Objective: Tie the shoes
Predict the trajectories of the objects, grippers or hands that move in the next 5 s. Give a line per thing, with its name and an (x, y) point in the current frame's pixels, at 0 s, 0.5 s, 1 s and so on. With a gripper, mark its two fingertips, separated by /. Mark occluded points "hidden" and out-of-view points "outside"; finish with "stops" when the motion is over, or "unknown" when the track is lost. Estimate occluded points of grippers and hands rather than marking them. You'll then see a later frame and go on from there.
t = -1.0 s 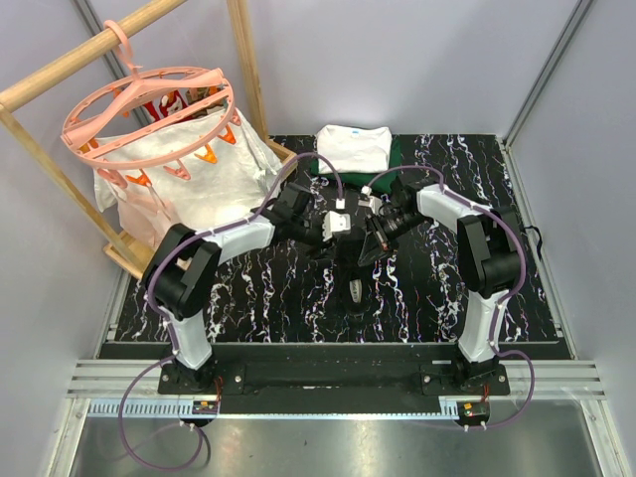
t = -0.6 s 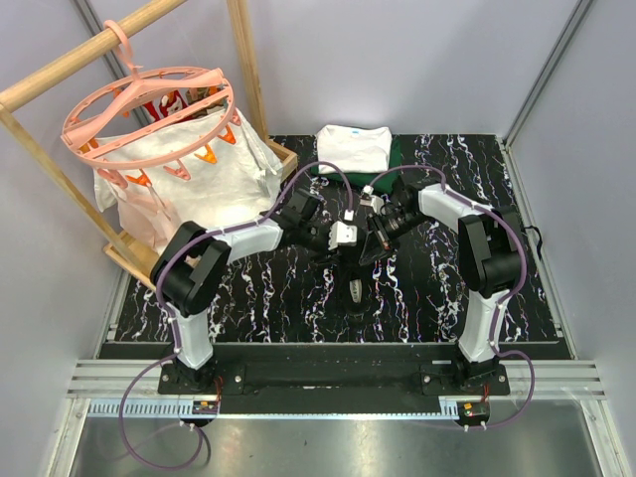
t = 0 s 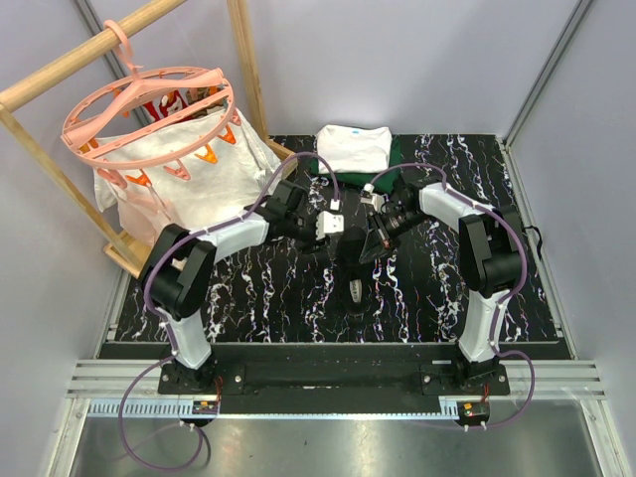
left gripper: (329, 256)/(335, 248) (345, 262)/(350, 256) (350, 261)/(352, 258) (349, 257)/(351, 255) (344, 253)/(346, 251) (339, 255)/(341, 253) (337, 257)/(339, 255) (336, 257)/(338, 255) (334, 257)/(337, 253) (316, 249)/(328, 237) (310, 242)/(327, 230)
right gripper: (360, 261)/(362, 263) (359, 260)/(361, 262) (359, 260)/(361, 262) (362, 261)/(364, 263) (366, 263)/(368, 265) (372, 266)/(374, 268) (374, 267)/(376, 269) (375, 266)/(376, 268) (374, 263)/(377, 265) (372, 236)/(384, 239) (390, 232)/(408, 240)

